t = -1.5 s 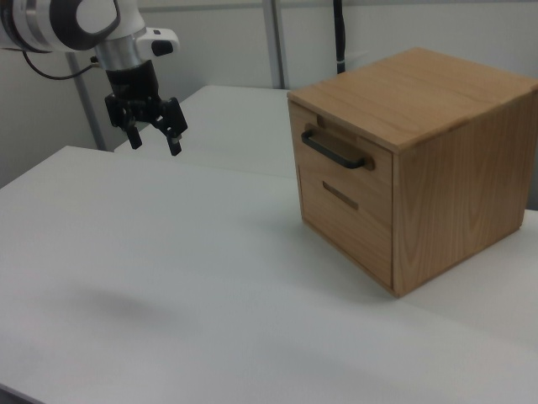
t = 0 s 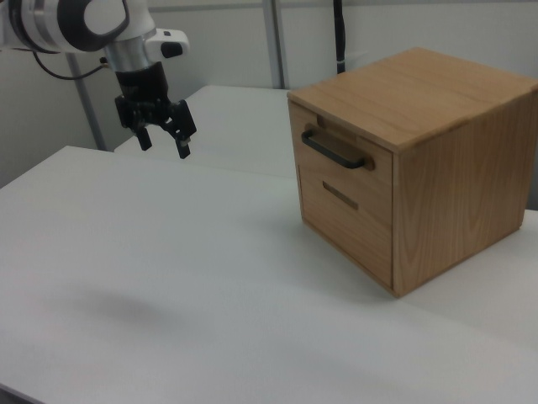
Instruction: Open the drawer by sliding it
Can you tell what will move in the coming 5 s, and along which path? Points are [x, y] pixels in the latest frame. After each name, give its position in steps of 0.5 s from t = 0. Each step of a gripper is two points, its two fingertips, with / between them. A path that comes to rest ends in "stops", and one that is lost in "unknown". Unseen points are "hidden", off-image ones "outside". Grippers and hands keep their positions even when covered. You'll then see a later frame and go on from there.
wooden drawer with black handle: [382, 151] [382, 151] [382, 151] [382, 151] [382, 151] [382, 151] [382, 152] [352, 164] [323, 175] [295, 185] [284, 190]
gripper: [184, 156]/[149, 149] [229, 153]/[216, 129] [273, 158]/[275, 140] [313, 154]/[318, 139] [329, 159]/[335, 145] [333, 167]/[340, 153] [338, 168]/[342, 159] [303, 183]/[307, 175] [252, 200]/[257, 192] [211, 213]/[216, 205] [205, 211]/[212, 200]

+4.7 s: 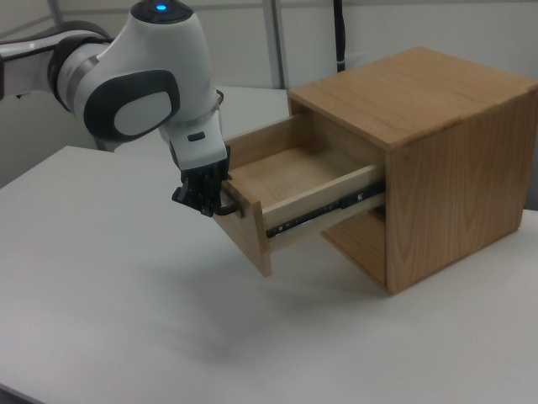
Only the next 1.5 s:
gripper: [209, 214]/[215, 206] [188, 184]/[199, 162] [163, 152]/[167, 115] [166, 146]/[146, 127]

